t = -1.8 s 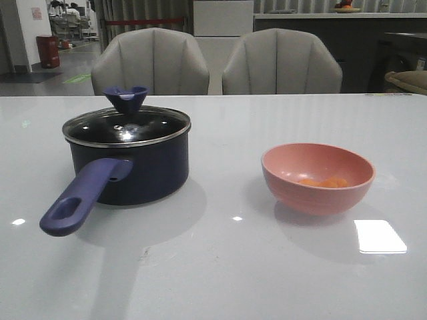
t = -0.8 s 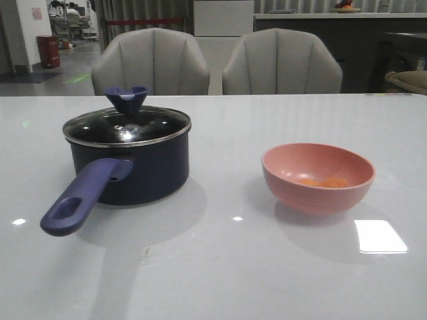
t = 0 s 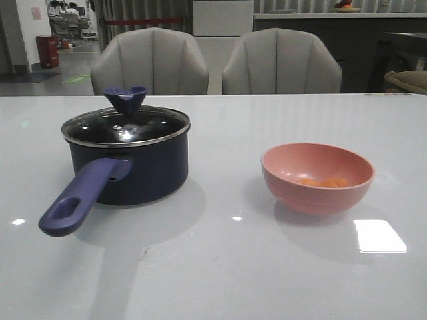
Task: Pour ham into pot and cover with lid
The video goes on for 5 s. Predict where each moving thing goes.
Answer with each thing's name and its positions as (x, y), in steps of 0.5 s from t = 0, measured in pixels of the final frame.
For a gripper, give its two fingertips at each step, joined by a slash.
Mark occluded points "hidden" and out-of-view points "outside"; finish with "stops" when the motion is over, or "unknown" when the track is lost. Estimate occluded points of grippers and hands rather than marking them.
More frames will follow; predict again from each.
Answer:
glass lid with blue knob: (127, 121) (127, 121) (127, 121) (127, 121) (127, 121) (124, 118) (118, 113) (36, 101) (2, 150) (3, 179) (4, 182)
left gripper: outside outside (59, 64)/(119, 59) (97, 88)/(155, 93) (100, 101)/(157, 104) (97, 102)/(152, 103) (95, 97)/(147, 99) outside outside outside outside

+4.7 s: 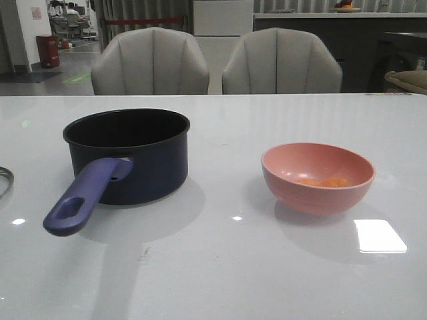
pink bowl: (318, 178) (318, 178) (318, 178) (318, 178) (318, 178) (318, 178) (318, 178) (289, 154) (241, 116) (194, 77) (137, 59)
orange ham slices: (324, 185) (324, 185) (324, 185) (324, 185) (324, 185) (324, 185) (324, 185) (294, 162) (246, 125) (197, 88) (136, 79)
right gripper: outside outside outside outside outside outside (356, 148)/(396, 147) (326, 129)/(361, 127) (277, 99)/(306, 94) (228, 68)/(250, 60) (150, 39)/(176, 47)

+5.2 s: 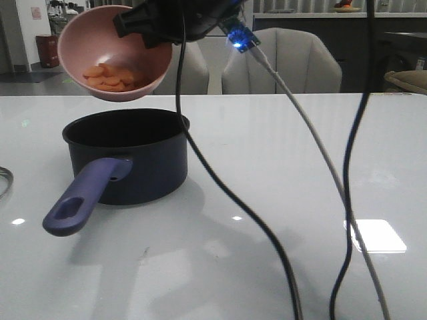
pink bowl: (115, 53) (110, 46) (107, 79) (109, 78) (148, 45) (258, 76) (328, 144) (322, 177) stops
orange ham slices: (112, 78) (111, 83) (120, 124) hidden hidden hidden hidden hidden hidden hidden hidden
right gripper: (117, 28)/(146, 44) (124, 51)/(145, 48) (127, 107)/(148, 103) (122, 111)/(141, 107) (164, 47)/(190, 38) (288, 69)/(313, 65) (352, 134)/(378, 131) (340, 157)/(366, 157) outside outside outside

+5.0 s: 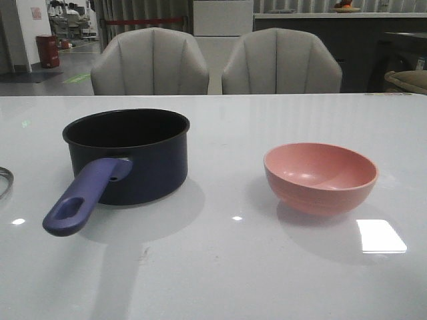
glass lid with blue knob: (4, 182) (4, 182) (4, 182) (4, 182) (4, 182) (4, 182) (38, 129) (71, 77) (120, 81) (120, 114) (124, 119)
left gripper: outside outside outside outside outside outside outside (50, 59)/(99, 52) (93, 72)/(142, 70) (97, 101)/(144, 103) (103, 98)/(153, 99)

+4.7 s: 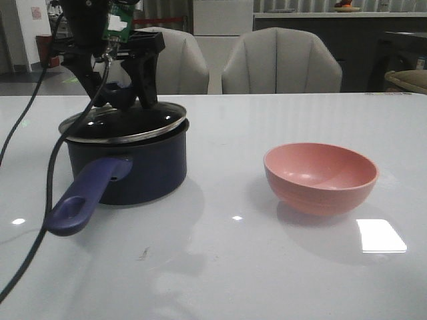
left gripper: (100, 105)/(149, 107) (105, 93)/(156, 93) outside outside outside outside outside outside outside outside outside

